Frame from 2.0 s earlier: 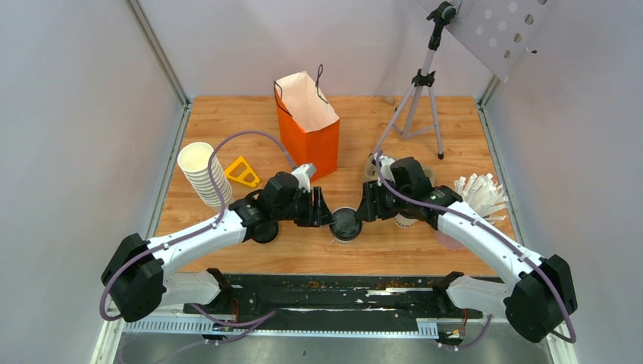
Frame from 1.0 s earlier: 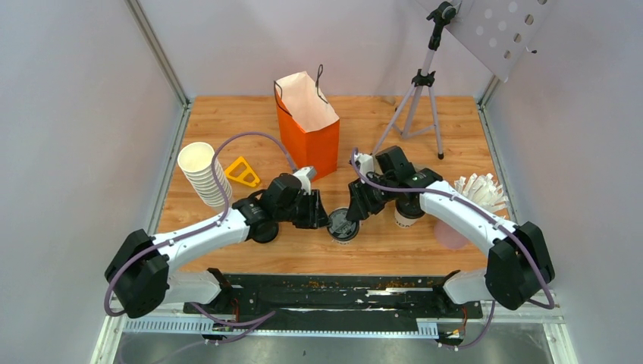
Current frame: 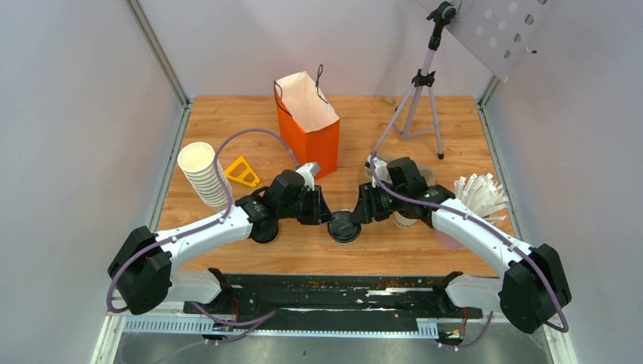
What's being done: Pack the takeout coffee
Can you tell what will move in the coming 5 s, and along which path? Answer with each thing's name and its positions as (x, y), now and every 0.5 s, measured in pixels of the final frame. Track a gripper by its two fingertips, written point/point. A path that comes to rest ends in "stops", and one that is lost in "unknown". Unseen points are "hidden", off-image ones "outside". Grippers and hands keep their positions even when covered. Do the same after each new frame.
black plastic lid: (344, 225) (346, 223) (343, 220) (341, 218) (341, 218) (341, 217) (341, 217) (341, 217) (338, 219) (317, 231) (295, 237)
robot's right gripper: (350, 220)/(357, 217) (352, 217)/(365, 213) (354, 214)/(367, 210) (353, 214)/(366, 210) (347, 209)/(358, 206) (348, 208)/(355, 206) (349, 207)/(353, 205) (349, 204)/(352, 203) (349, 199)/(355, 196) (352, 209)/(359, 207) (352, 215)/(360, 213)

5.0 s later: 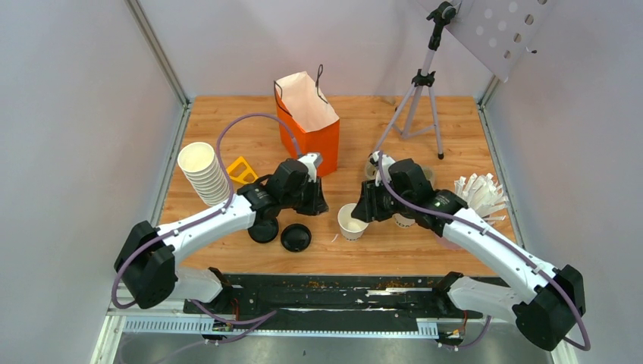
black plastic lid: (295, 237) (295, 237) (295, 237) (297, 236) (332, 210) (349, 202) (349, 200) (353, 197) (362, 193) (365, 196) (357, 208)
robot's left gripper: (325, 208)/(327, 208) (310, 232)/(318, 235) (305, 239)/(312, 242) (310, 239)/(310, 239) (334, 202)/(334, 202) (345, 200)/(345, 200) (346, 200)/(346, 200) (346, 198)/(346, 198) (339, 195)/(344, 196) (292, 203)/(313, 210) (267, 211)/(285, 220)
robot's right gripper: (352, 214)/(360, 212) (356, 210)/(368, 206) (367, 203)/(379, 198) (364, 202)/(380, 193) (353, 216)/(367, 184) (349, 218)/(361, 180) (347, 218)/(359, 181) (348, 213)/(357, 184) (353, 211)/(364, 185) (363, 207)/(383, 194) (355, 213)/(376, 203)

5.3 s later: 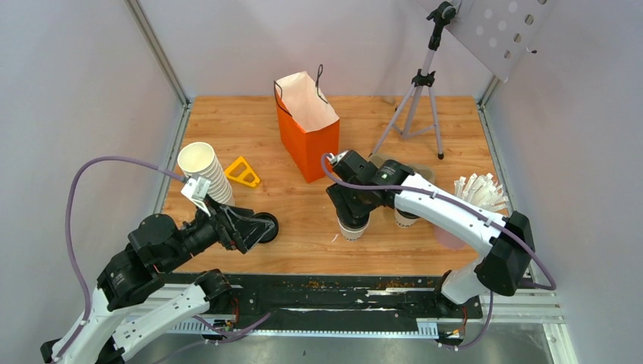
robot's left gripper: (256, 211)/(274, 220) (255, 212)/(273, 221) (253, 211)/(273, 220) (253, 212)/(273, 221) (253, 213)/(272, 221) (253, 212)/(272, 221) (256, 213)/(277, 221) (297, 212)/(313, 218) (326, 215)/(338, 217) (339, 214)/(344, 214) (341, 213)/(345, 213)
robot's right gripper: (346, 217)/(367, 205) (345, 220)/(367, 208) (344, 223)/(367, 209) (343, 224)/(367, 210) (343, 223)/(367, 209) (343, 224)/(367, 210) (343, 225)/(367, 210) (351, 207)/(366, 200) (357, 205)/(366, 200) (361, 207)/(367, 204) (361, 208)/(365, 206)

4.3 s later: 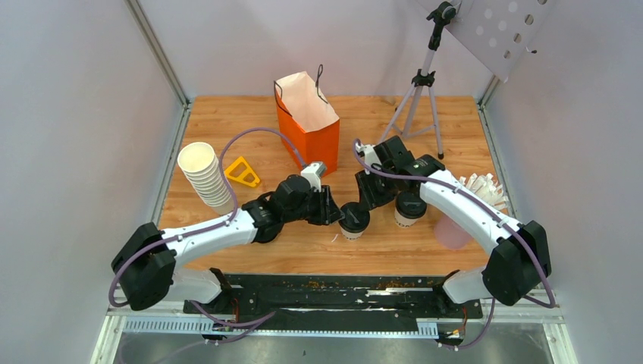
robot's left gripper: (337, 214)/(343, 215) (341, 213)/(345, 213) (343, 211)/(346, 211) (342, 216)/(345, 217) (344, 225)/(351, 226) (333, 211)/(342, 211) (342, 210)/(347, 210) (343, 213)/(347, 213) (342, 224)/(346, 224) (337, 225)/(346, 225) (342, 209)/(351, 210)
robot's right gripper: (361, 208)/(367, 204) (361, 208)/(365, 206) (362, 207)/(366, 205) (358, 208)/(363, 206) (356, 211)/(362, 206) (361, 206)/(365, 204) (360, 215)/(364, 214) (360, 216)/(363, 215) (357, 215)/(361, 213) (358, 212)/(365, 207) (371, 212)/(381, 210)

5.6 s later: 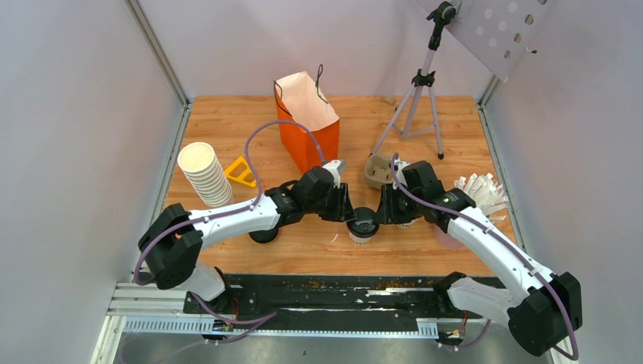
robot's left gripper: (349, 215)/(355, 216) (349, 215)/(355, 216) (348, 215)/(354, 216) (349, 217)/(354, 217) (349, 217)/(356, 217) (343, 212)/(353, 213) (342, 211)/(352, 212) (345, 210)/(353, 212) (345, 210)/(353, 211) (346, 210)/(353, 211) (344, 173)/(360, 176)
robot's right gripper: (375, 219)/(382, 219) (375, 220)/(379, 219) (374, 220)/(378, 219) (373, 220)/(377, 220) (376, 219)/(384, 219) (372, 221)/(380, 221) (373, 221)/(379, 221) (373, 223)/(378, 223) (372, 222)/(376, 222) (373, 222)/(377, 222) (368, 204)/(392, 200)

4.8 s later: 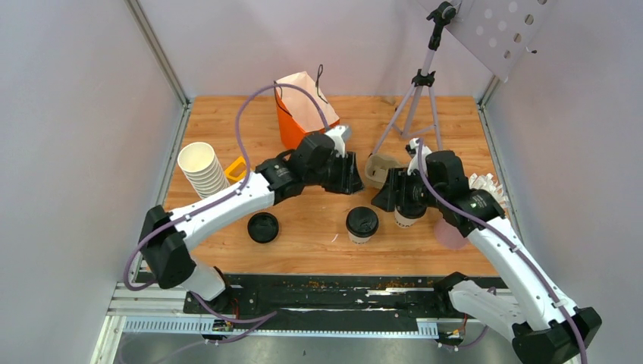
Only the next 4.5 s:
white paper cup: (362, 226) (362, 226) (362, 226) (362, 226) (362, 226) (364, 228) (372, 232) (396, 238) (417, 236) (418, 237)
black plastic lid: (362, 222) (362, 222) (362, 222) (362, 222) (362, 222) (364, 224) (373, 228) (397, 234) (419, 233) (420, 234)
robot's left gripper: (352, 185)/(364, 187) (296, 179)/(320, 188) (271, 216)/(293, 227) stops
robot's right gripper: (372, 202)/(389, 200) (355, 219)/(383, 209) (349, 220)/(376, 209) (349, 222)/(377, 208) (348, 224)/(374, 211) (349, 223)/(372, 212) (359, 226)/(382, 215) (387, 231)/(413, 226) (406, 223)/(433, 225) (405, 223)/(437, 225)

